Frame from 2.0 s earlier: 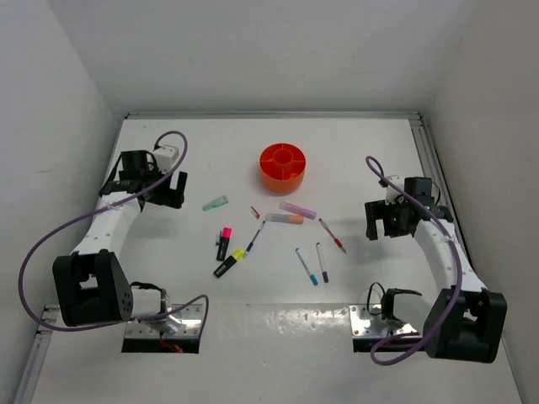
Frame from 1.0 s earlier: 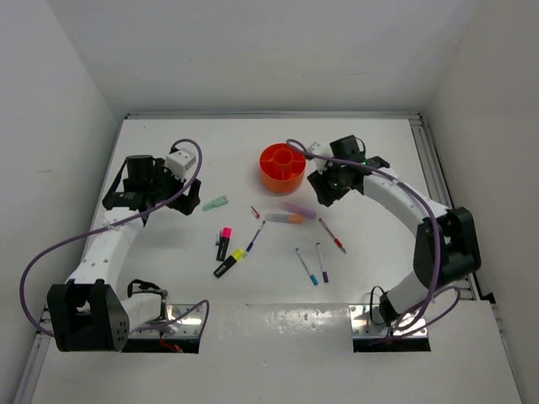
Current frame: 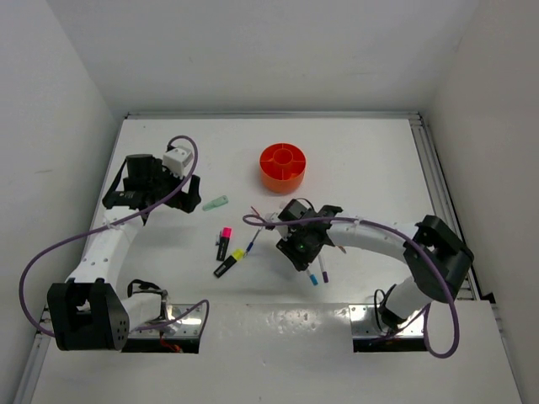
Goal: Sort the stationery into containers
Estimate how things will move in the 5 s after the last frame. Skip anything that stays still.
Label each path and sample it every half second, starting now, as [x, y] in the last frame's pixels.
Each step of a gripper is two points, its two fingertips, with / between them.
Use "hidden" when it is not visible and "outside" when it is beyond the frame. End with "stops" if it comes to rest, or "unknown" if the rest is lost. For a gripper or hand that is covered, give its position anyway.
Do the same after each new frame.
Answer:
white marker with blue cap: [307, 267] [305, 256] [303, 245] [302, 235] [279, 206] [279, 218] [280, 222] [282, 219] [272, 144] [286, 130] [285, 138]
robot's left gripper: [176, 187]/[200, 199] [174, 187]/[199, 199] [174, 186]/[198, 198] [184, 180]/[202, 204] [245, 187]/[242, 216] [286, 224]/[273, 243] [294, 225]/[283, 240] [294, 228]/[292, 231] [280, 138]/[282, 142] [292, 118]/[294, 120] [291, 125]/[293, 127]
robot's right gripper: [298, 268]/[304, 260] [300, 267]/[308, 258] [305, 265]/[306, 264] [298, 235]/[299, 234] [276, 211]/[277, 211] [277, 219]/[278, 219] [278, 223]/[280, 223] [276, 220]/[283, 221] [354, 142]/[370, 151] [350, 183]/[366, 190] [346, 194]/[363, 198]

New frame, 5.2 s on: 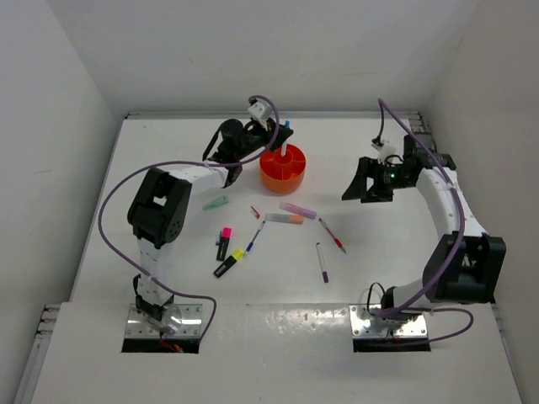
white marker with blue cap: [285, 141] [285, 152] [286, 159] stops
white marker with purple cap: [322, 263] [322, 263] [322, 263] [321, 263] [321, 263] [314, 249] [301, 222] [295, 223] [294, 223] [292, 191] [286, 131]
robot's left gripper: [290, 128]/[292, 130] [282, 132]/[291, 138] [255, 110]/[267, 117] [195, 113]/[217, 126] [186, 131]/[209, 143] [215, 170]/[224, 193] [272, 244]/[261, 253] [303, 243]/[291, 250] [308, 238]/[303, 242] [305, 228]/[304, 230] [275, 86]/[278, 89]
robot's right gripper: [343, 198]/[360, 200] [331, 223]/[341, 220] [325, 252]/[332, 248] [321, 259]/[327, 257] [318, 256]/[325, 253] [311, 243]/[312, 243] [297, 212]/[298, 212] [291, 214]/[292, 215] [289, 214]/[290, 214] [303, 173]/[318, 182] [349, 171]/[365, 180]

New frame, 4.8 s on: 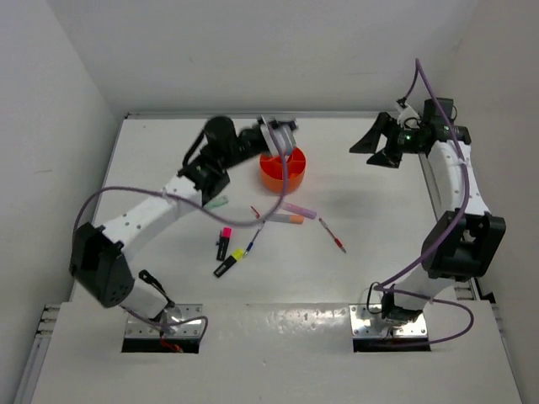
white marker with purple cap: [286, 139] [285, 121] [284, 132] [283, 141] [282, 152] [280, 161] stops
pastel lilac highlighter: [298, 210] [298, 210] [298, 210] [298, 210] [298, 210] [298, 210] [298, 210] [301, 209] [300, 212] [299, 215] [298, 222]
robot's left gripper: [296, 123]/[298, 126] [285, 99]/[287, 101] [287, 115]/[289, 116] [287, 126]/[289, 127] [282, 131]/[290, 138] [246, 86]/[261, 99] [216, 107]/[234, 123] [212, 111]/[230, 127] [210, 113]/[226, 133] [265, 185]/[264, 207] [296, 224]/[289, 240]
robot's right gripper: [350, 151]/[365, 161] [350, 183]/[364, 188] [352, 193]/[365, 196] [347, 200]/[360, 202] [340, 202]/[350, 200] [320, 204]/[325, 200] [308, 214]/[316, 204] [307, 218]/[313, 209] [313, 214]/[315, 212] [307, 223]/[310, 221] [306, 231]/[309, 229]

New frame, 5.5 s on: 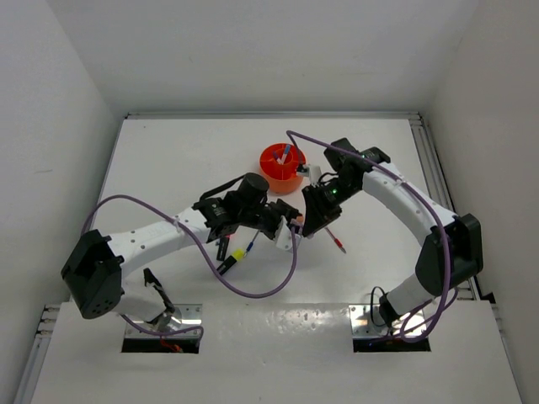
pastel lilac highlighter: [296, 227] [293, 207] [289, 179] [295, 170] [295, 171] [312, 165] [304, 161] [296, 158] [290, 169] [289, 176] [290, 177]
robot's left gripper: [302, 216]/[297, 232] [303, 222]/[301, 228] [290, 177]/[291, 182] [299, 166]/[300, 170] [301, 167]/[301, 171] [240, 131]/[258, 144] [211, 128]/[233, 138] [206, 133]/[229, 143] [230, 152]/[248, 172] [278, 201]/[281, 214] [287, 208]/[288, 221]
robot's right gripper: [305, 234]/[308, 233] [304, 231]/[314, 228] [320, 175]/[335, 163] [304, 172]/[314, 156] [298, 158]/[299, 157] [314, 155]/[316, 153] [305, 154]/[308, 153] [298, 147]/[300, 146] [289, 159]/[301, 154] [334, 141]/[347, 139] [343, 168]/[355, 166]

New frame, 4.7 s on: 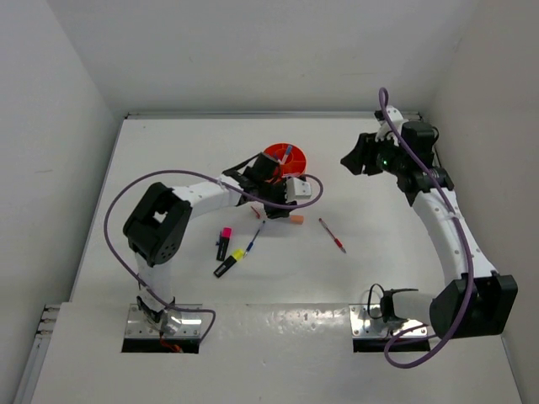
pastel orange highlighter: [285, 219] [285, 219] [295, 199] [306, 178] [307, 178] [310, 172] [312, 160] [304, 159] [296, 164] [291, 176] [291, 176]
robot's left gripper: [287, 203]/[289, 216] [286, 212]/[286, 225] [288, 223]/[287, 230] [304, 178]/[307, 185] [308, 175]/[312, 181] [307, 173]/[313, 183] [229, 136]/[252, 147] [207, 147]/[230, 156] [201, 161]/[224, 171] [205, 202]/[220, 212] [225, 232]/[234, 239]
robot's right gripper: [342, 160]/[355, 157] [343, 169]/[355, 167] [343, 177]/[354, 174] [323, 182]/[341, 182] [315, 169]/[325, 173] [314, 167]/[317, 168] [316, 149]/[320, 148] [304, 148]/[308, 147] [294, 155]/[304, 151] [293, 152]/[305, 147] [311, 161]/[323, 156]

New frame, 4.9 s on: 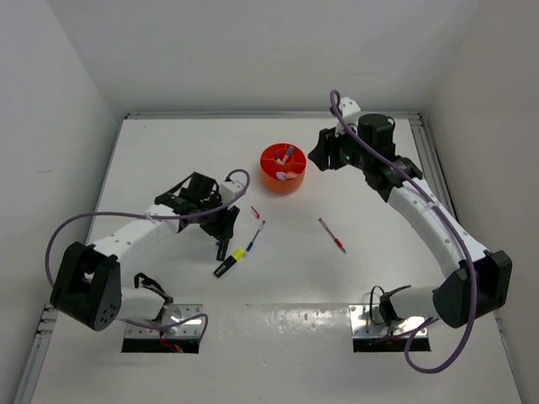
black highlighter with pink cap: [224, 244] [224, 244] [224, 244] [226, 240] [229, 231] [233, 218] [249, 195] [265, 177] [281, 164] [312, 140] [309, 136]
robot's left gripper: [223, 228]/[233, 236] [225, 237]/[230, 240] [218, 238]/[226, 242] [218, 247]/[228, 251] [220, 246]/[227, 249] [230, 223]/[237, 226] [256, 185]/[263, 190] [265, 183]/[272, 189] [245, 170]/[270, 184] [216, 159]/[244, 170] [208, 162]/[236, 171]
robot's right gripper: [310, 154]/[322, 149] [314, 168]/[326, 163] [314, 169]/[325, 165] [314, 170]/[326, 165] [315, 169]/[327, 165] [306, 169]/[319, 164] [275, 161]/[290, 157] [264, 170]/[273, 168] [276, 163]/[279, 162] [311, 132]/[315, 131] [308, 130]/[312, 129]

